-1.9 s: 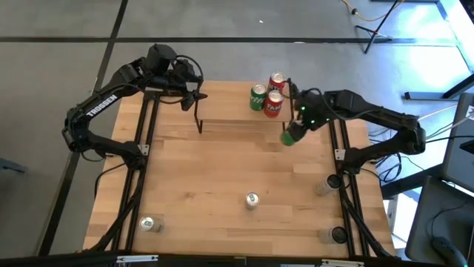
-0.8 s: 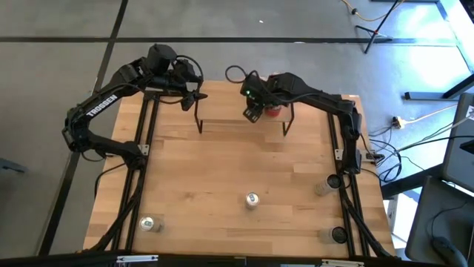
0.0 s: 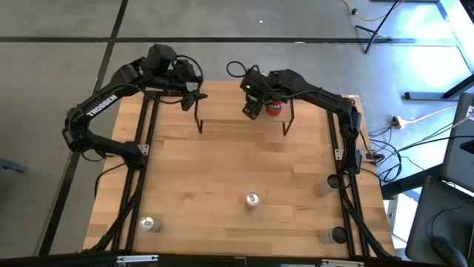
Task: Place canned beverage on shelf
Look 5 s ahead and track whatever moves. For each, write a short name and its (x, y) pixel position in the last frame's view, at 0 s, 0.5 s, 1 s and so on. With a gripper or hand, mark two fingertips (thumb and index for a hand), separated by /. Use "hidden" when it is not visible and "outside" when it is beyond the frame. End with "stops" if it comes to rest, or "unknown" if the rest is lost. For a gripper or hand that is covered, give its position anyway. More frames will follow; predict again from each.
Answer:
slim silver and blue can: (252, 201) (252, 201) (252, 201) (252, 201) (252, 201) (252, 201) (252, 201) (252, 201) (249, 191) (241, 159) (230, 108)
robot's left gripper: (204, 82)/(207, 96) (204, 82)/(207, 96) (205, 84)/(208, 97) (215, 111)/(215, 126) (227, 159)/(226, 174) (242, 188)/(240, 205) (253, 193)/(251, 209) (254, 194)/(253, 210) (258, 191)/(259, 201) (244, 150)/(248, 158) (230, 93)/(235, 100)
robot's right gripper: (251, 105)/(262, 92) (252, 104)/(263, 89) (253, 103)/(263, 87) (259, 136)/(265, 116) (270, 198)/(271, 176) (280, 218)/(282, 197) (281, 221)/(284, 200) (281, 220)/(284, 200) (281, 216)/(284, 196) (282, 196)/(288, 177) (281, 166)/(289, 148)

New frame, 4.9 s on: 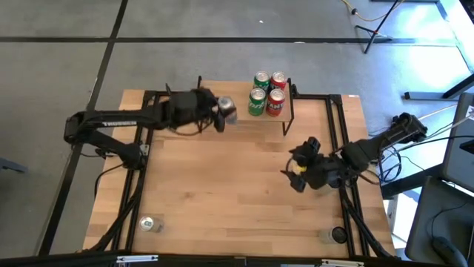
slim silver and blue can: (228, 110) (239, 101) (241, 89) stops
robot's left gripper: (229, 100)/(234, 107) (239, 90)/(244, 96) (239, 82)/(245, 88) (247, 74)/(252, 80) (244, 75)/(251, 82) (239, 66)/(247, 77) (222, 88)/(227, 101) (187, 163)/(189, 176) (149, 208)/(152, 222) (140, 219)/(143, 234) (143, 215)/(146, 230)
robot's right gripper: (281, 170)/(289, 152) (280, 155)/(290, 139) (280, 152)/(289, 136) (280, 144)/(290, 129) (280, 145)/(290, 129) (280, 145)/(290, 129) (273, 151)/(282, 135) (265, 167)/(271, 149) (261, 174)/(266, 156) stops

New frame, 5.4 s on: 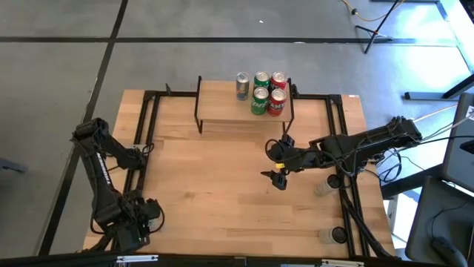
slim silver and blue can: (151, 224) (151, 224) (151, 224) (151, 224) (151, 224) (156, 222) (170, 214) (214, 178) (224, 174) (232, 152) (235, 123)
hand on the left: outside outside outside outside outside outside outside outside (28, 140)/(27, 148) (56, 98)/(55, 106) (87, 61)/(85, 70)
robot's left gripper: (144, 214)/(147, 229) (145, 215)/(148, 230) (141, 217)/(144, 232) (144, 215)/(148, 236) (144, 217)/(149, 237) (147, 220)/(150, 232) (164, 208)/(167, 219) (205, 173)/(207, 183) (219, 166)/(221, 177) (229, 149)/(231, 160) (236, 115)/(239, 125)
robot's right gripper: (261, 172)/(266, 154) (261, 172)/(266, 154) (261, 172)/(266, 154) (261, 171)/(266, 153) (260, 171)/(266, 153) (260, 171)/(266, 153) (259, 172)/(264, 154) (246, 176)/(247, 164) (239, 175)/(239, 175) (238, 173)/(238, 173) (249, 146)/(249, 146)

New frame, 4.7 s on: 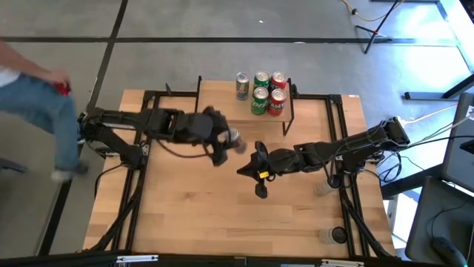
slim silver and blue can: (236, 140) (234, 112) (241, 102) stops
white can with black top: (327, 185) (327, 185) (327, 185) (327, 185) (327, 185) (327, 185) hidden hidden hidden (290, 177) (256, 165)
hand on the left: (68, 80)/(67, 89) (100, 48)/(97, 57) (56, 2)/(53, 7) outside outside outside outside outside outside outside outside
robot's left gripper: (235, 134)/(238, 144) (235, 104)/(237, 114) (241, 95)/(244, 104) (243, 94)/(247, 104) (243, 90)/(247, 104) (240, 85)/(244, 101) (238, 93)/(241, 110) (242, 102)/(243, 119) (241, 114)/(244, 130) (213, 139)/(212, 157) (189, 151)/(187, 168)
robot's right gripper: (237, 170)/(237, 170) (261, 131)/(261, 131) (281, 124)/(281, 124) (283, 126)/(283, 126) (283, 128)/(283, 126) (291, 133)/(297, 123) (315, 177)/(329, 165) (326, 188)/(343, 177) (324, 189)/(334, 177) (302, 184)/(304, 173) (259, 167)/(260, 156)

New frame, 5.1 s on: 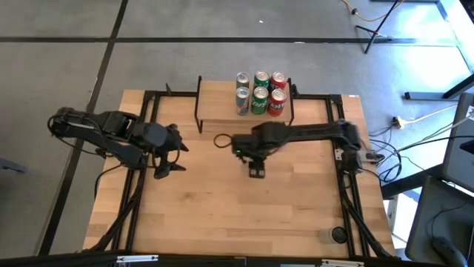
white can with black top: (247, 162) hidden hidden (246, 167) (246, 167) (246, 167) (246, 166) (240, 150) (230, 124) (224, 97) (224, 87)
robot's left gripper: (189, 152)/(186, 169) (189, 156)/(187, 172) (192, 156)/(189, 173) (199, 158)/(197, 175) (236, 155)/(235, 170) (248, 155)/(249, 169) (248, 157)/(249, 171) (248, 155)/(249, 165) (233, 116)/(238, 126) (218, 70)/(225, 76) (221, 76)/(228, 81)
robot's right gripper: (254, 166)/(255, 155) (248, 170)/(248, 159) (244, 175)/(244, 156) (253, 171)/(254, 153) (274, 175)/(275, 154) (291, 181)/(294, 162) (290, 179)/(293, 160) (290, 178)/(293, 159) (293, 169)/(295, 149) (289, 152)/(295, 134) (288, 148)/(295, 131)

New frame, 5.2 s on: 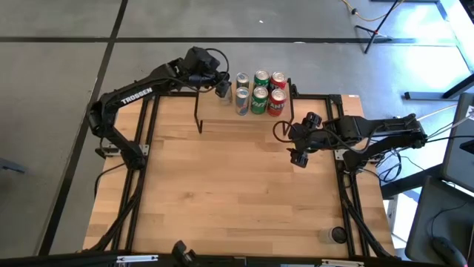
white can with black top: (333, 236) (333, 236) (333, 236) (333, 236) (333, 236) (333, 236) (325, 229) (313, 219) (306, 211) (302, 202) (299, 202)
robot's left gripper: (222, 77)/(229, 82) (221, 72)/(232, 80) (231, 81)/(238, 95) (246, 143)/(250, 160) (240, 166)/(245, 184) (240, 166)/(245, 184) (239, 171)/(244, 188) (237, 172)/(242, 190) (239, 173)/(245, 190) stops
robot's right gripper: (287, 148)/(294, 131) (287, 149)/(294, 132) (299, 175)/(301, 157) (330, 219)/(327, 199) (342, 242)/(339, 220) (341, 247)/(337, 226) (332, 225)/(331, 223) (336, 223)/(336, 218) (314, 223)/(318, 206) (305, 214)/(311, 202) (303, 211)/(308, 202)

